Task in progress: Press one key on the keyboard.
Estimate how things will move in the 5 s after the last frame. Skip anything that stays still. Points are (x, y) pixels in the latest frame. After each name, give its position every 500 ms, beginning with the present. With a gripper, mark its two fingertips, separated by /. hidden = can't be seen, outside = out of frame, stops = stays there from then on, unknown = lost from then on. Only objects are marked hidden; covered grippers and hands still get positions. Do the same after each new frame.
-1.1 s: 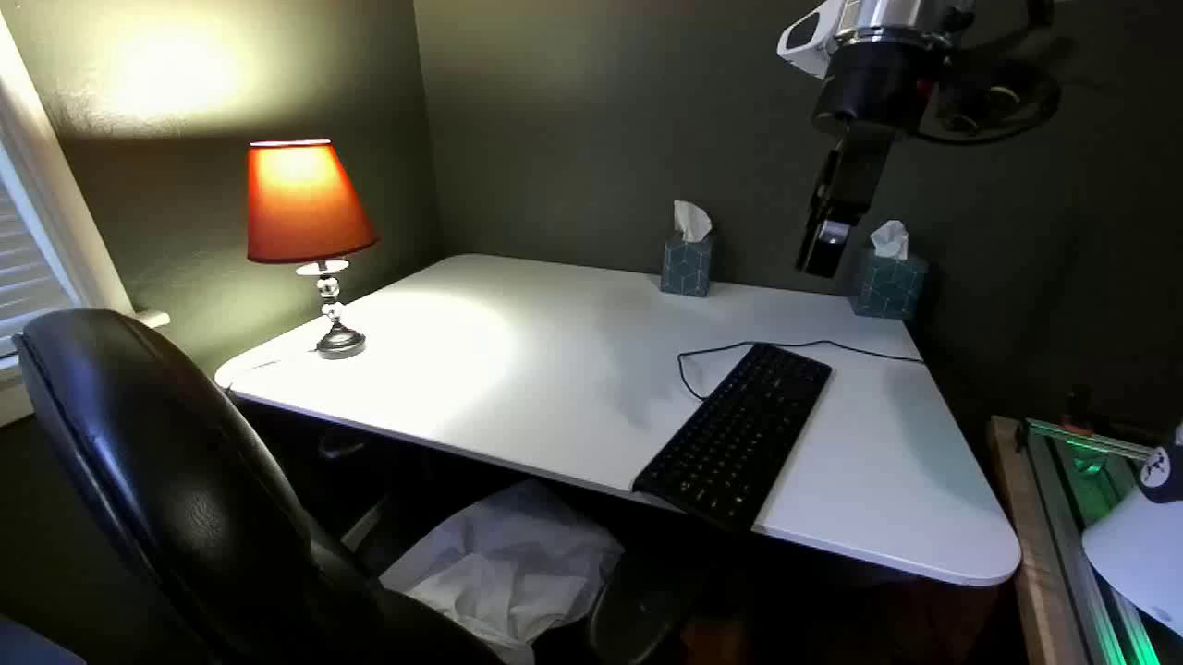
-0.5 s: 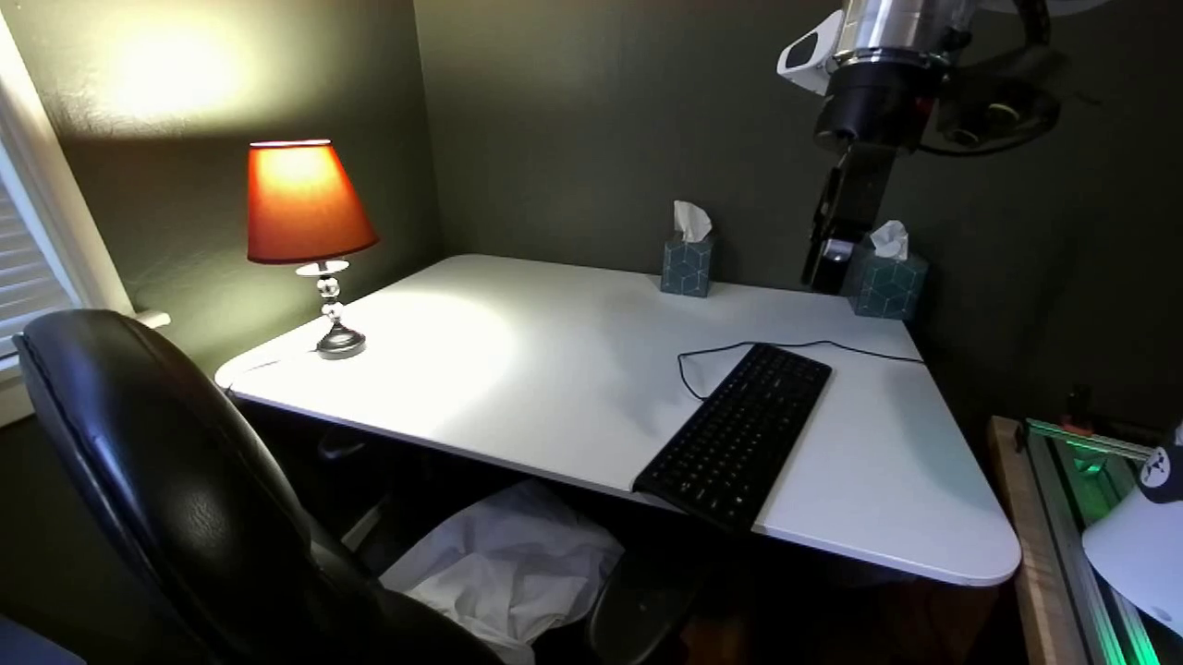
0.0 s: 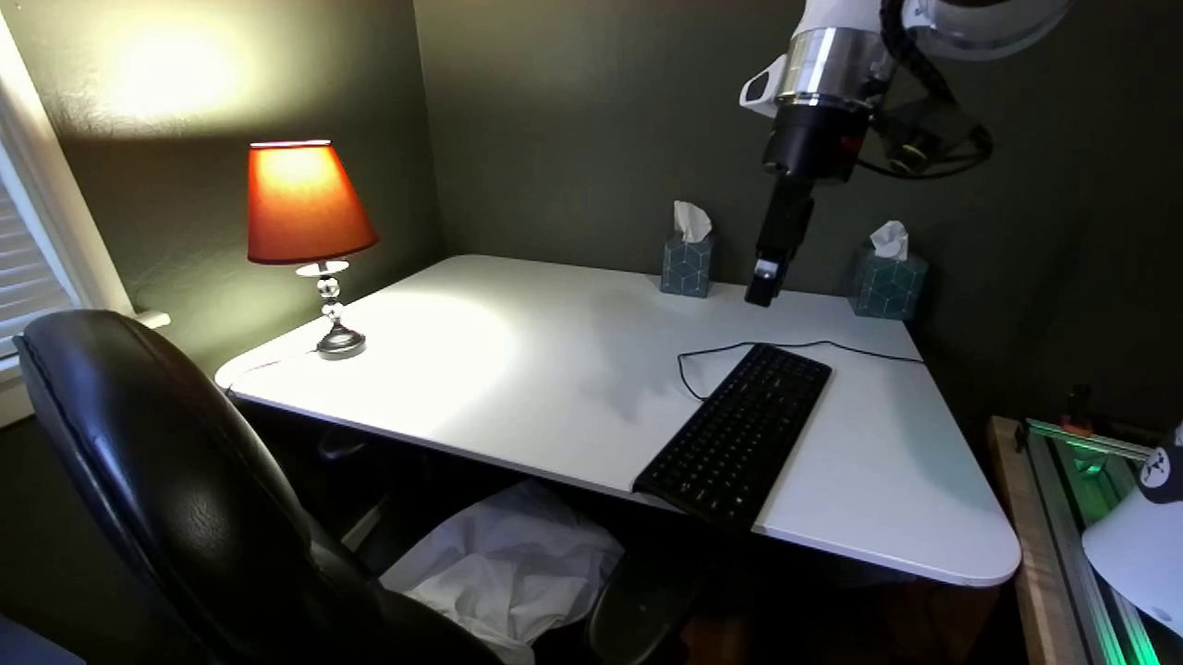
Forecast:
gripper: (766, 296)/(758, 305) (720, 320)/(704, 339) (712, 351)/(691, 376) (703, 385)/(685, 407) (689, 418)/(684, 424) (681, 432)/(680, 432) (677, 440)/(677, 440) (679, 445)/(679, 446) stops

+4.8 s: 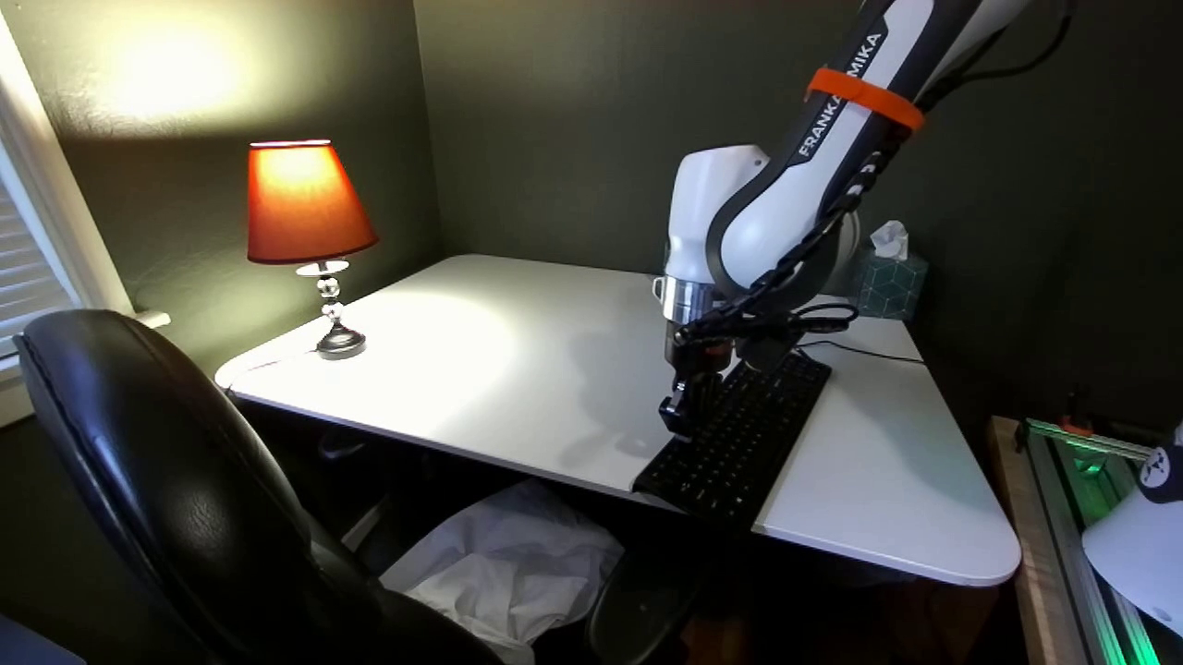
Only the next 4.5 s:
gripper: (685, 454)/(685, 455) (677, 455)/(676, 455) (671, 457)/(670, 457) (668, 460)/(668, 461) (668, 460)/(668, 461) (668, 460)/(668, 460) (668, 459)/(668, 460) (665, 447)/(664, 448) (679, 423)/(661, 442) (688, 394)/(659, 423)

